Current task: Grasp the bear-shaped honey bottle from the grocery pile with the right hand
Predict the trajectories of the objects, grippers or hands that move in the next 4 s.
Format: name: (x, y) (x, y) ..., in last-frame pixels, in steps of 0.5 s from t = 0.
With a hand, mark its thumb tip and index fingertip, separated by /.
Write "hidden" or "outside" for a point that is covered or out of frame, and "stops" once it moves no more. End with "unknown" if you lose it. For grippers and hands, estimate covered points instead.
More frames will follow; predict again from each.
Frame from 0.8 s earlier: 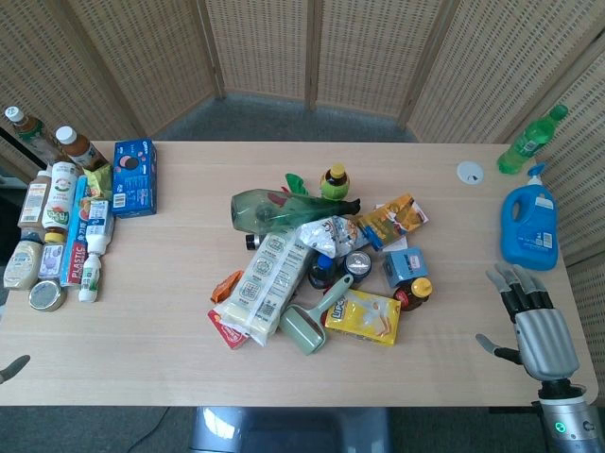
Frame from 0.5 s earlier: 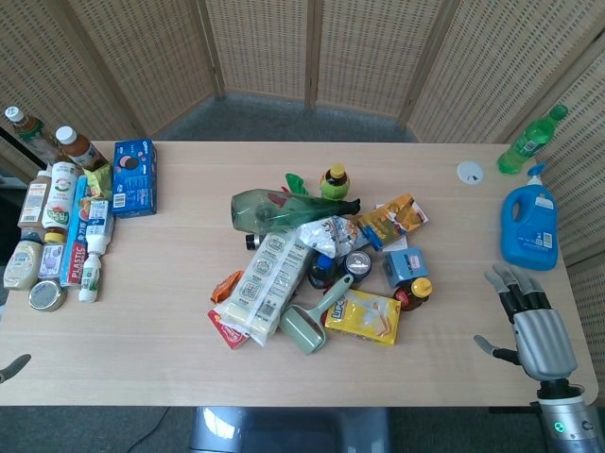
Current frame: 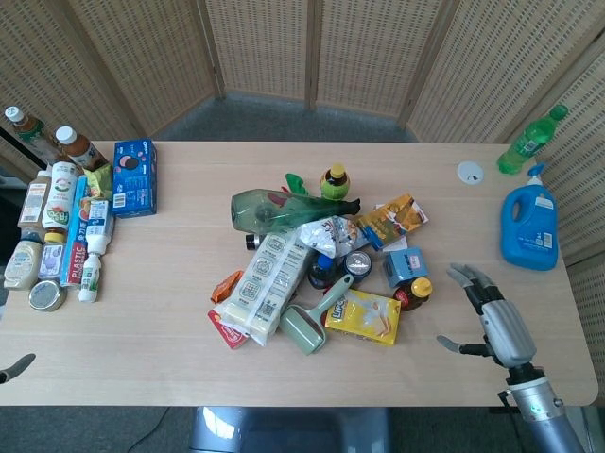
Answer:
bear-shaped honey bottle with yellow cap: (412, 294) (412, 294) (412, 294) (412, 294) (413, 294) (414, 301) (417, 304) (422, 292) (432, 272)
small light blue box: (405, 267) (405, 267) (405, 267) (405, 267) (406, 266) (397, 273) (393, 279) (398, 277) (398, 277)
left robot hand: (34, 355)/(3, 277) (37, 354)/(7, 276) (38, 354)/(10, 276) (38, 354)/(10, 276) (38, 353)/(10, 275) (40, 353)/(12, 275) (42, 354)/(15, 276) (43, 357)/(18, 277) (48, 361)/(25, 280)
right robot hand: (438, 338)/(447, 271) (413, 325)/(419, 262) (408, 312)/(419, 252) (407, 310)/(422, 250) (399, 311)/(415, 253) (397, 306)/(410, 271) (399, 299)/(411, 286) (403, 288)/(418, 275) (412, 271)/(431, 254)

